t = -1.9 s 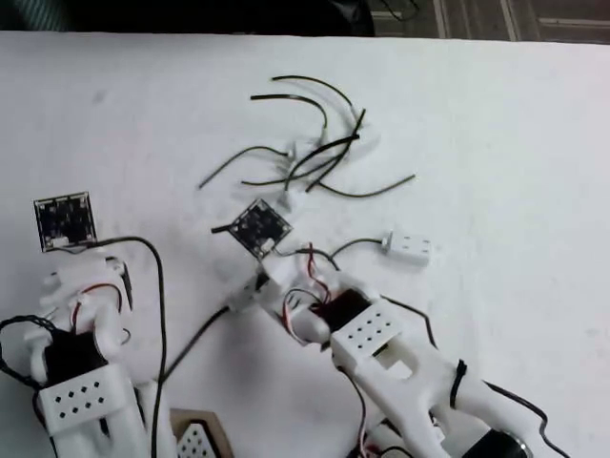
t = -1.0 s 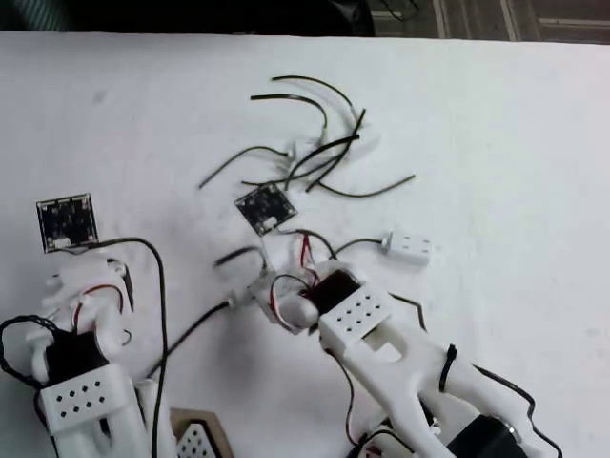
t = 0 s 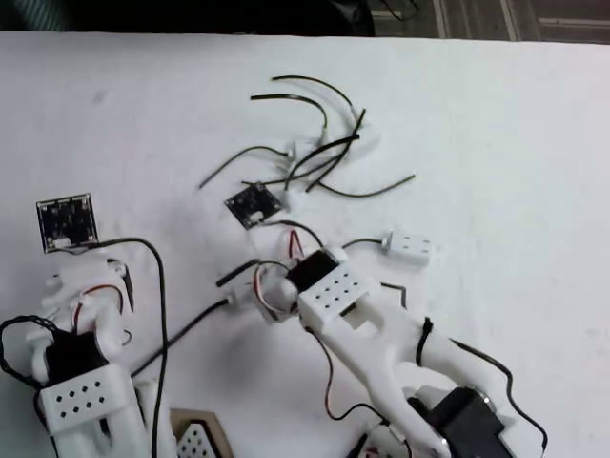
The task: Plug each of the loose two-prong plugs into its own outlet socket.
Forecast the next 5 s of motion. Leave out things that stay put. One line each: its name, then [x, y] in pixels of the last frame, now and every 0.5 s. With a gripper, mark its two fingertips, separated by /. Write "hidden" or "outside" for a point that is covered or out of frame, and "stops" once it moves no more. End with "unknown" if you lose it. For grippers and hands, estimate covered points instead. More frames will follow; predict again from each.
white outlet socket with black cord: [249, 290] [245, 292] [239, 247] [233, 217] [233, 212] stops
white plug with black cord: [267, 278] [258, 274] [260, 227] [250, 203] [247, 199] stops
white outlet socket with black cord: [407, 248] [407, 248] [407, 248] [407, 248] hidden hidden [407, 248] [407, 248] [408, 245] [408, 245] [425, 229]
white outlet socket with black cord: [285, 211] [285, 211] hidden hidden hidden [302, 219] stops
right gripper: [261, 285]/[276, 272] [252, 282]/[268, 269] [253, 237]/[269, 224] [244, 215]/[266, 200] [306, 217]/[329, 200] [360, 227]/[384, 207] [379, 240]/[400, 218] [397, 258]/[412, 234] [402, 256]/[413, 235] [402, 257]/[410, 235] [418, 240]/[428, 218]

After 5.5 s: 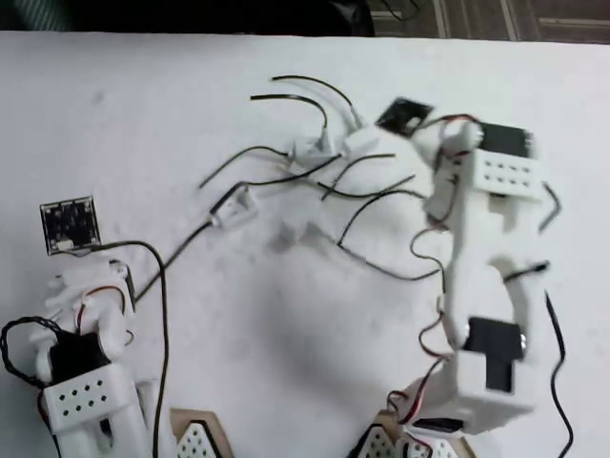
white outlet socket with black cord: [447, 208] [484, 212] [381, 303] [312, 302] [271, 301] [272, 300] [270, 296] [266, 284] [264, 277] [265, 277] [272, 283]
right gripper: [438, 219]/[450, 198] [473, 223]/[487, 201] [379, 316]/[380, 292] [311, 314]/[309, 290] [271, 314]/[268, 288] [276, 312]/[278, 283] [281, 301]/[288, 282] [284, 284]/[294, 271] [287, 264]/[297, 252] [272, 270]/[282, 258] [260, 273]/[270, 262]

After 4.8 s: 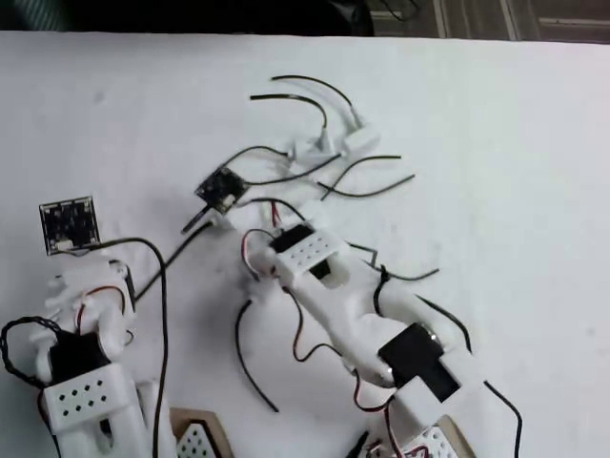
white outlet socket with black cord: [266, 278] [282, 290] stops
white plug with black cord: [302, 172] [302, 172] [302, 172] [302, 172] [312, 171] [329, 172] [335, 178] [339, 178] [351, 180] [385, 192] hidden
white outlet socket with inserted plug: [361, 140] [361, 140] hidden hidden hidden hidden [365, 140] hidden hidden [374, 143] hidden
right gripper: [255, 283]/[266, 272] [267, 259]/[277, 248] [332, 191]/[346, 177] [327, 196]/[341, 182] [337, 186]/[349, 175] [379, 173]/[391, 162] [416, 180]/[431, 166] [390, 199]/[402, 186] [387, 199]/[395, 189] [425, 187]/[431, 179] [352, 232]/[359, 224]

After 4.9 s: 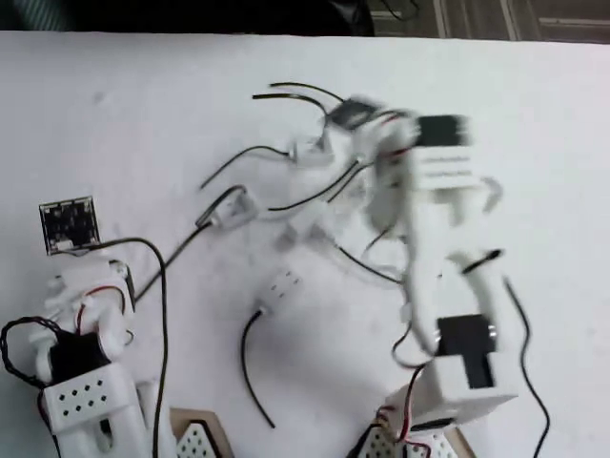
white plug with black cord: [395, 212] [362, 207] [362, 207] [360, 208] [355, 209] [384, 213] [421, 218] [441, 277] [422, 280] [423, 283] [423, 290]
right gripper: [385, 227]/[392, 219] [346, 227]/[353, 215] [364, 217]/[367, 197] [359, 216]/[358, 194] [351, 217]/[349, 198] [379, 221]/[380, 204] [417, 226]/[422, 210] [434, 282]/[441, 267] [415, 286]/[423, 270] [416, 289]/[424, 273] [418, 295]/[428, 281]

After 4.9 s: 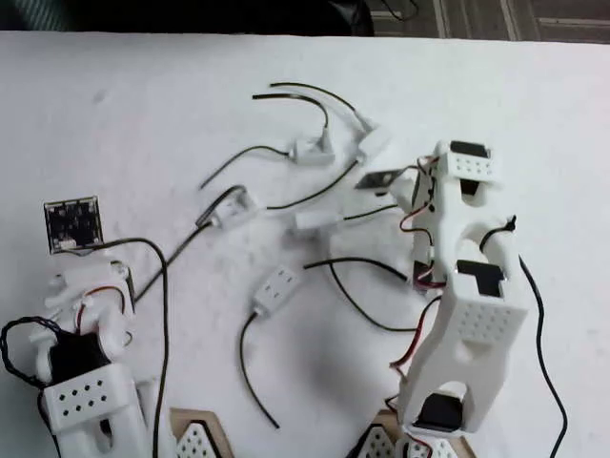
white plug with black cord: [424, 287] [420, 299] [416, 303] [412, 302] [412, 302] [409, 298] [395, 278] [367, 265] [343, 261] stops
right gripper: [419, 294]/[429, 280] [415, 301]/[425, 288] [410, 310]/[424, 294] [405, 319]/[425, 297] [402, 314]/[423, 294] [400, 305]/[415, 290] [387, 286]/[402, 270] [360, 273]/[376, 257] [336, 270]/[353, 254] [336, 272]/[354, 253] [339, 278]/[356, 254]

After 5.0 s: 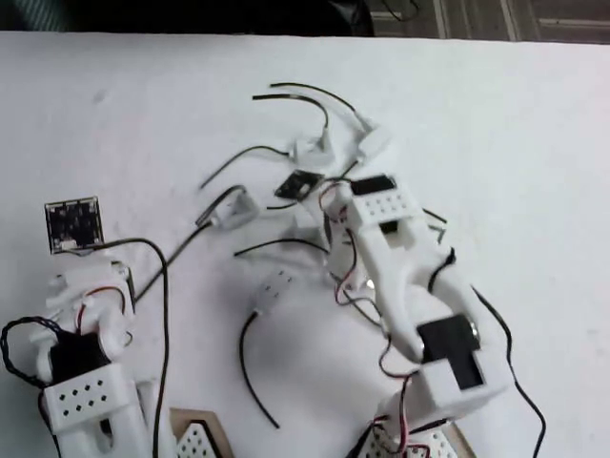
white outlet socket with black cord: [275, 290] [275, 290] [275, 290] [275, 290] [275, 290] [275, 290] [275, 291] [276, 295] [280, 298] [291, 307] hidden
white plug with black cord: [344, 262] [344, 262] [344, 253] [337, 234] [305, 246] [284, 262] [278, 269] [283, 274] [291, 275] [298, 281] [278, 280]
left gripper: [111, 265]/[122, 265] [111, 265]/[122, 265] [111, 265]/[122, 265] [111, 265]/[122, 265] [111, 265]/[122, 265] [111, 265]/[122, 265] [116, 266]/[128, 266] [120, 267]/[132, 267] [120, 267]/[132, 267] [124, 264]/[135, 264] [140, 250]/[152, 251]
right gripper: [339, 278]/[356, 254] [342, 277]/[355, 255] [341, 264]/[352, 246] [331, 244]/[345, 227] [297, 255]/[312, 239] [275, 268]/[292, 254] [267, 273]/[285, 260] [272, 278]/[290, 264] [279, 280]/[297, 266] [286, 287]/[304, 272] [261, 279]/[282, 265]

